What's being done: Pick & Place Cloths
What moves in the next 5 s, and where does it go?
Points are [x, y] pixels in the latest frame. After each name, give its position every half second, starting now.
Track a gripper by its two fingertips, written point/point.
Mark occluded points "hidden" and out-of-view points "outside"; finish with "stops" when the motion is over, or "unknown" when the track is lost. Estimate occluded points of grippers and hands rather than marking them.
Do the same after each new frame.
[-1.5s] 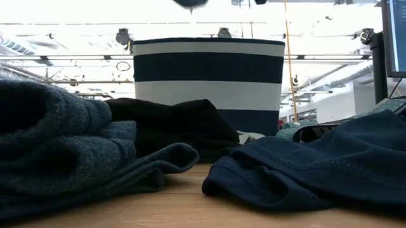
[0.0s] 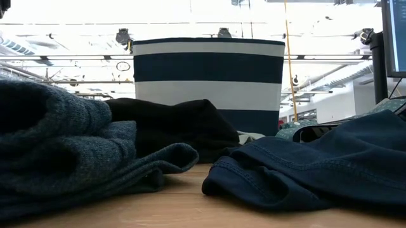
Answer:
robot's right gripper: outside outside outside outside outside outside outside outside [256, 24]/[253, 27] [261, 57]/[258, 58] [259, 83]/[253, 84]

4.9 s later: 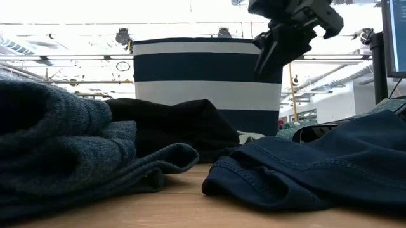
off-white sock: [247, 140] [247, 140] [247, 140] hidden hidden hidden [227, 96] [195, 27] [211, 17] [224, 9] [227, 10]
robot's right gripper: [259, 78]/[254, 79] [251, 107]/[245, 105] [251, 133]/[248, 126] [252, 150]/[251, 143] [254, 150]/[254, 149] [249, 128]/[249, 128] [238, 74]/[238, 74] outside outside outside outside

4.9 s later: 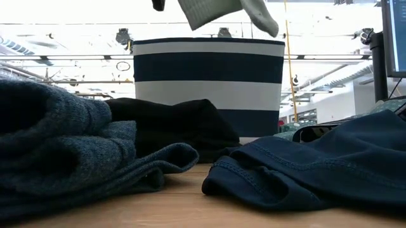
off-white sock: [226, 9] [233, 16] [228, 16] [185, 9] hidden hidden hidden hidden hidden hidden hidden

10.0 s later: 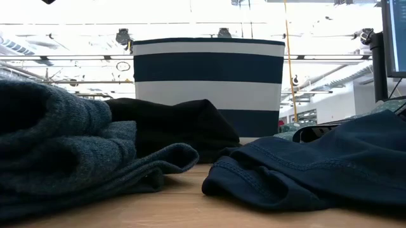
dark maroon sock: hidden hidden hidden hidden hidden hidden [265, 6] [252, 3] hidden hidden hidden

